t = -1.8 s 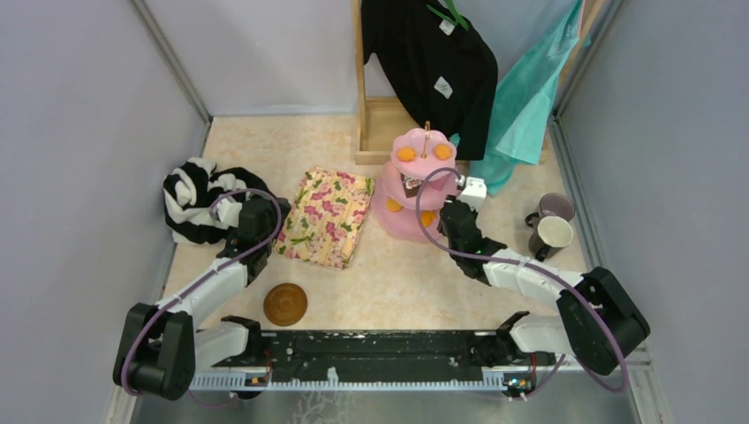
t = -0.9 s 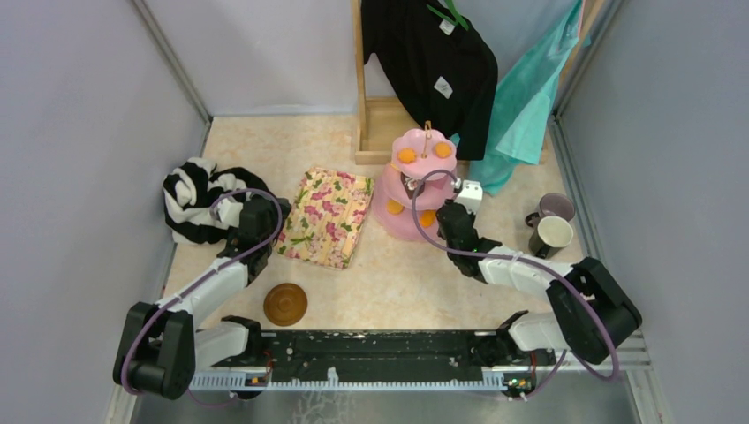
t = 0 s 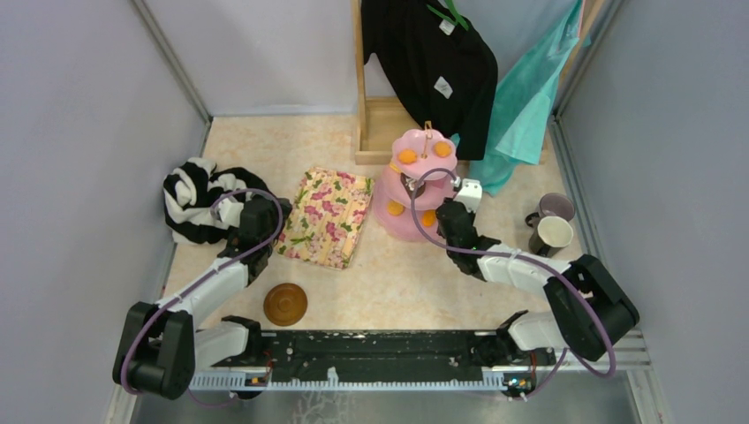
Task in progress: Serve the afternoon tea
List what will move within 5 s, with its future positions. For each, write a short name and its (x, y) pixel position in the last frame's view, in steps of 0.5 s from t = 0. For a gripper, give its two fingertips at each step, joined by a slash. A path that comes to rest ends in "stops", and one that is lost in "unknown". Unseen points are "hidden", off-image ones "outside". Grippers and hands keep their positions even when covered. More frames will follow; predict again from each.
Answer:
robot's right gripper: (448, 215)/(457, 217) (447, 214)/(457, 216) (449, 214)/(458, 216) (449, 218)/(457, 219) (454, 220)/(459, 220) (455, 220)/(460, 220) (457, 224)/(461, 224) (459, 226)/(463, 226) (423, 236)/(428, 235) (377, 233)/(381, 231) (337, 223)/(340, 220)

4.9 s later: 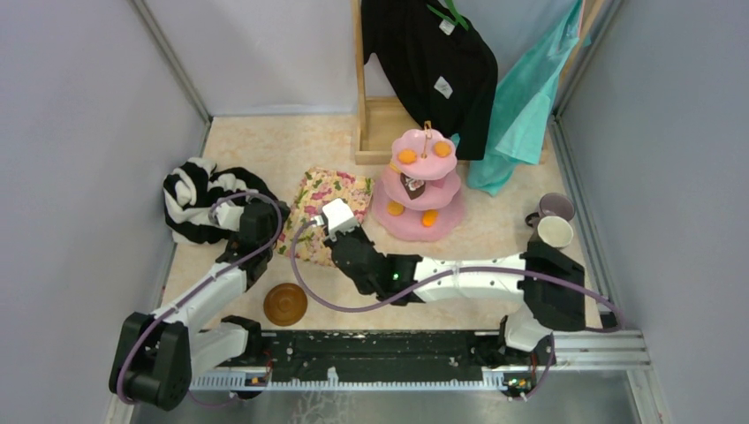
robot's right gripper: (340, 225)/(344, 223) (327, 223)/(330, 220) (326, 223)/(328, 220) (322, 229)/(326, 225) (326, 241)/(331, 235) (333, 236)/(337, 232) (341, 234)/(346, 232) (349, 233)/(354, 232) (354, 236)/(364, 235) stops

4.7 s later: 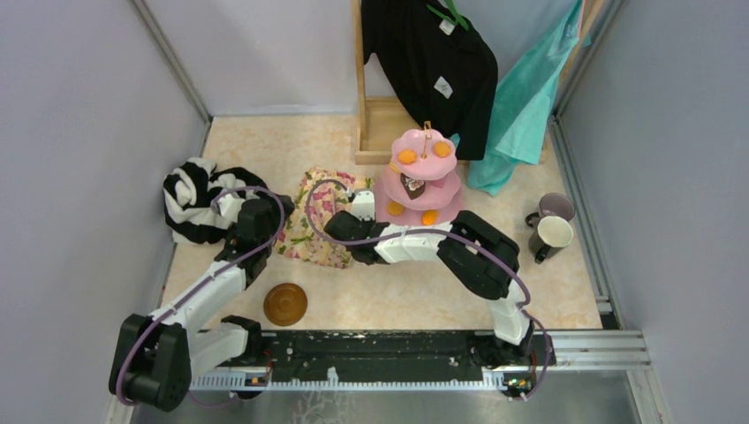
floral tray: (325, 217) (324, 217) (317, 218) (317, 212) (315, 199) (312, 187) (309, 174) (307, 164) stops
robot's left gripper: (270, 221)/(287, 197) (270, 222)/(286, 198) (269, 222)/(285, 197) (269, 222)/(284, 198) (269, 223)/(285, 198) (269, 223)/(285, 199) (269, 229)/(284, 205) (268, 233)/(283, 208) (269, 234)/(284, 209) (267, 233)/(282, 208) (253, 233)/(261, 205)
robot's right gripper: (356, 237)/(365, 236) (357, 234)/(359, 234) (352, 230)/(354, 230) (354, 218)/(355, 218) (350, 205)/(352, 205) (346, 186)/(347, 186) (343, 176)/(344, 176) (343, 172)/(344, 172) (340, 171)/(348, 172) (338, 173)/(350, 172) (331, 172)/(344, 170)

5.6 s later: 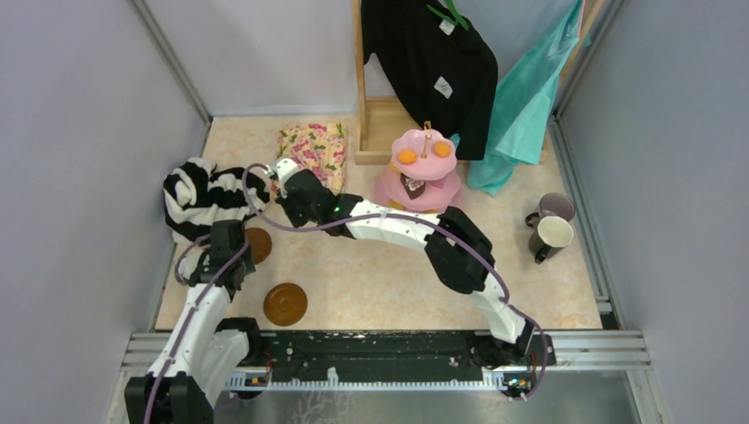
brown wooden saucer: (252, 246) (252, 246) (252, 246) (252, 246) (252, 246) (252, 246) (259, 243) (279, 237) (307, 240) (335, 244) (363, 250)
robot's left gripper: (244, 256)/(235, 230) (229, 261)/(215, 235) (227, 266)/(211, 241) (226, 266)/(208, 241) (222, 267)/(204, 242) (221, 266)/(203, 242) (221, 266)/(203, 242) (221, 266)/(203, 242) (222, 265)/(205, 240) (224, 261)/(212, 235) (230, 257)/(224, 229)
robot's right gripper: (286, 212)/(286, 212) (265, 239)/(266, 238) (261, 248)/(261, 248) (251, 249)/(251, 249) (257, 249)/(257, 249) (263, 242)/(264, 242) (272, 237)/(273, 236) (292, 233)/(293, 233) (320, 234)/(321, 233) (348, 243)/(349, 242) (377, 247)/(378, 247)

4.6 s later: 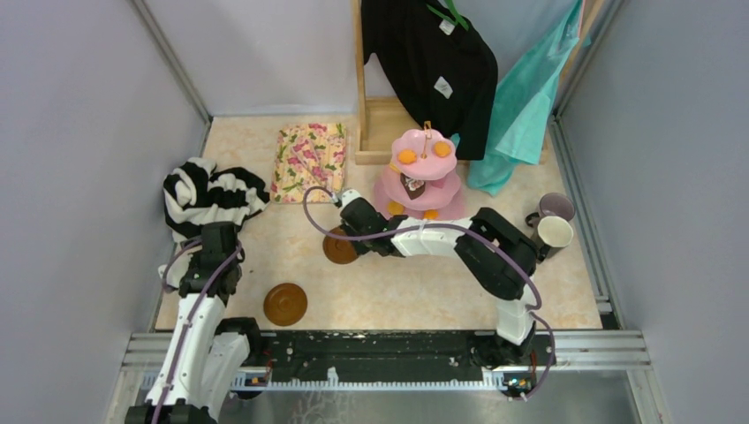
brown wooden saucer: (343, 245) (371, 251) (396, 257) (410, 259) (413, 260) (410, 265) (408, 268) (408, 268) hidden (408, 268) (408, 268)
robot's left gripper: (226, 261)/(217, 234) (231, 256)/(225, 228) (234, 254)/(229, 226) (237, 254)/(233, 226) (239, 254)/(235, 226) (240, 254)/(236, 226) (240, 253)/(236, 223) (237, 241)/(234, 210) (233, 236)/(232, 204) (227, 237)/(226, 205) (225, 239)/(224, 207)
robot's right gripper: (357, 244)/(358, 244) (388, 248)/(389, 248) (412, 254)/(413, 253) (427, 260)/(428, 259) (423, 264)/(424, 264) (412, 275)/(413, 275) (408, 271)/(417, 268) (366, 249)/(376, 243) (309, 283)/(311, 279) (295, 299)/(295, 299) (291, 308)/(291, 308)

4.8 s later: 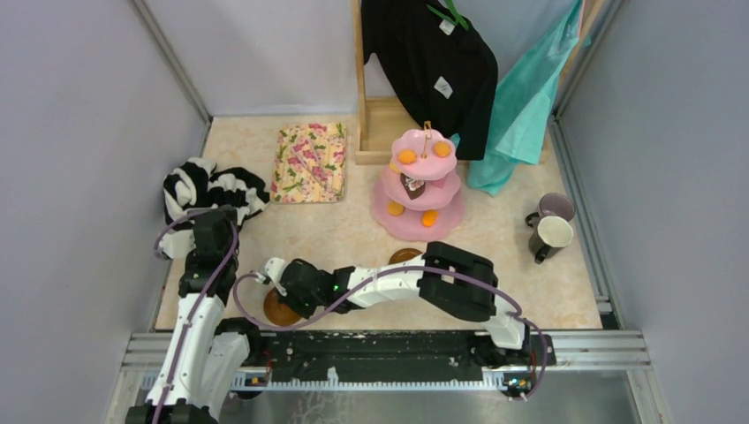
brown wooden saucer: (284, 303) (284, 303) (291, 299) (312, 284) (333, 271) (342, 265) (349, 262) stops
robot's left gripper: (226, 239)/(225, 207) (225, 240)/(224, 208) (224, 241)/(223, 209) (224, 240)/(223, 208) (225, 240)/(224, 208) (227, 240)/(226, 208) (234, 229)/(239, 198) (269, 190)/(295, 172) (290, 191)/(322, 183) (311, 204)/(340, 199) (310, 216)/(336, 211)
robot's right gripper: (291, 308)/(291, 307) (290, 307)/(290, 306) (303, 286)/(303, 286) (323, 268)/(323, 268) (344, 256)/(344, 256) (356, 253)/(356, 253) (363, 256)/(366, 253) (359, 231)/(365, 227) (422, 205)/(426, 204) (516, 232)/(519, 234) (527, 240)/(540, 249)

